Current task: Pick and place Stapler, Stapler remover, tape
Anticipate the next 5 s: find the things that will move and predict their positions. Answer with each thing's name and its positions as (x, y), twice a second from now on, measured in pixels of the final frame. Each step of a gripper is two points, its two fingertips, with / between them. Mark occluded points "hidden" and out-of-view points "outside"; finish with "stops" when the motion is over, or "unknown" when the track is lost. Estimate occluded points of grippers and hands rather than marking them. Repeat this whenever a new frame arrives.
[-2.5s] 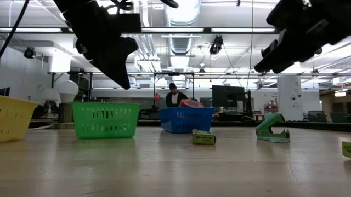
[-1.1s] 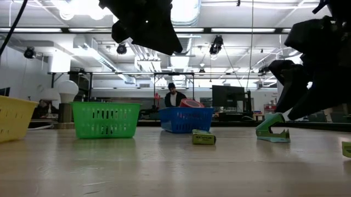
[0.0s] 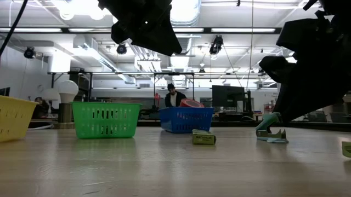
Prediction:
light green staple remover: (271, 129) (240, 93) (208, 56) (203, 46) (203, 43) (201, 42) (198, 37) (190, 38) (178, 43) (162, 52) (132, 82)
robot's left gripper: (170, 52)/(179, 49) (169, 54)/(177, 52) (172, 40)/(179, 37) (190, 29)/(196, 23) (194, 35)/(199, 29) (191, 18)/(195, 10) (198, 21)/(202, 12) (198, 23)/(200, 19) (198, 23)/(198, 22) (157, 43)/(157, 43) (115, 77)/(115, 77)
robot's right gripper: (279, 122)/(275, 120) (261, 104)/(261, 104) (213, 57)/(213, 57) (212, 50)/(212, 50) (211, 48)/(211, 48) (212, 50)/(212, 50) (208, 43)/(208, 43) (207, 41)/(207, 41) (206, 42)/(206, 41) (226, 71)/(223, 70) (242, 87)/(237, 84)

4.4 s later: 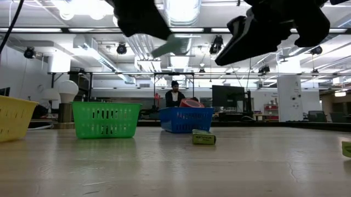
light green staple remover: (168, 47) (138, 76) (109, 106) hidden hidden hidden hidden hidden hidden hidden hidden
robot's left gripper: (171, 36)/(171, 36) (117, 70)/(117, 70) (117, 94)/(118, 94) (145, 76)/(150, 75) outside (212, 8)/outside (212, 8)/outside (212, 9)/outside (212, 9)/outside (212, 12)/outside (211, 14)/(218, 0)
robot's right gripper: (220, 64)/(218, 64) (237, 83)/(232, 81) (278, 98)/(270, 99) (321, 89)/(311, 90) outside outside outside outside outside outside outside

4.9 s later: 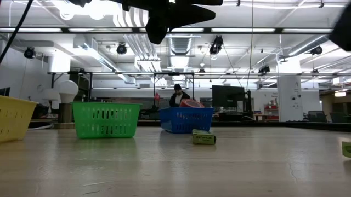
teal staple remover: hidden (246, 44) (228, 30) (223, 26) (220, 24) (220, 24) (219, 27) (217, 31) hidden hidden hidden
robot's left gripper: (211, 13)/(218, 0) (209, 22)/(215, 13) (207, 14)/(214, 8) (208, 11)/(215, 6) (212, 11)/(218, 6) (215, 13)/(217, 11) (215, 15)/(215, 14) (197, 33)/(197, 33) (123, 70)/(123, 70) (114, 86)/(114, 86) (123, 78)/(129, 78)
robot's right gripper: outside (257, 40)/(257, 40) (235, 28)/(235, 28) (227, 21)/(227, 21) (226, 22)/(226, 22) (226, 21)/(226, 21) (227, 23)/(227, 23) (231, 27)/(231, 31) (233, 27)/(232, 33) (236, 34)/(234, 38) (240, 46)/(239, 50)

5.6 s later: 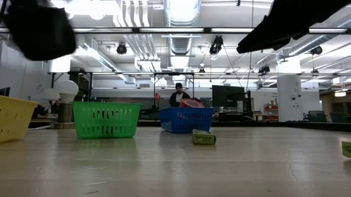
yellow plastic basket: (15, 118) (12, 97) (8, 77) (8, 109) (3, 104) (10, 115) (14, 117) (17, 118) stops
robot's left gripper: (54, 43)/(35, 1) outside outside outside outside outside outside outside outside outside outside
robot's right gripper: (240, 48)/(238, 51) (238, 49)/(237, 52) (238, 49)/(237, 53) (238, 48)/(237, 52) (240, 53)/(239, 57) (242, 55)/(240, 58) (241, 52)/(239, 56) (242, 52)/(240, 56) (245, 58)/(242, 61) (251, 68)/(248, 70) (251, 68)/(248, 70)

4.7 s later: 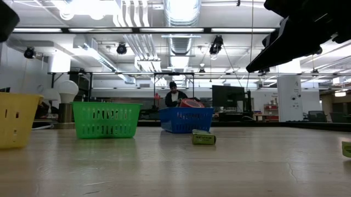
robot's left gripper: outside outside outside outside outside outside outside outside (68, 51)/(82, 48) (119, 11)/outside (125, 6)/outside
robot's right gripper: (252, 68)/(248, 70) (252, 67)/(248, 70) (252, 67)/(248, 70) (253, 67)/(249, 70) (253, 67)/(249, 70) (252, 67)/(249, 70) (264, 68)/(257, 73) (321, 62)/(295, 67) outside/(307, 68) outside/(326, 135) outside/(346, 154)

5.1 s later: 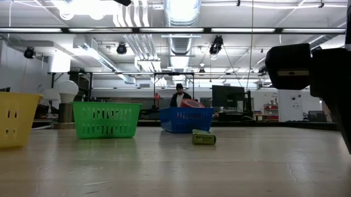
yellow-green staple box: hidden (299, 119) (230, 38) (201, 4) (200, 1) (194, 12) (187, 57) (180, 103) (175, 140) stops
robot's left gripper: (128, 3)/outside outside outside outside (166, 0)/outside outside (162, 3)/outside (131, 18)/(132, 16) (159, 71)/(168, 63) (173, 90)/(175, 86) (175, 117)/(178, 116)
robot's right gripper: outside (314, 128)/(290, 120) (222, 33)/(216, 28) (205, 12)/(202, 8) outside (195, 2)/outside (202, 15)/(199, 7) (235, 59)/(219, 53) (264, 94)/(243, 87) (287, 47)/(282, 49) (301, 17)/(301, 17)

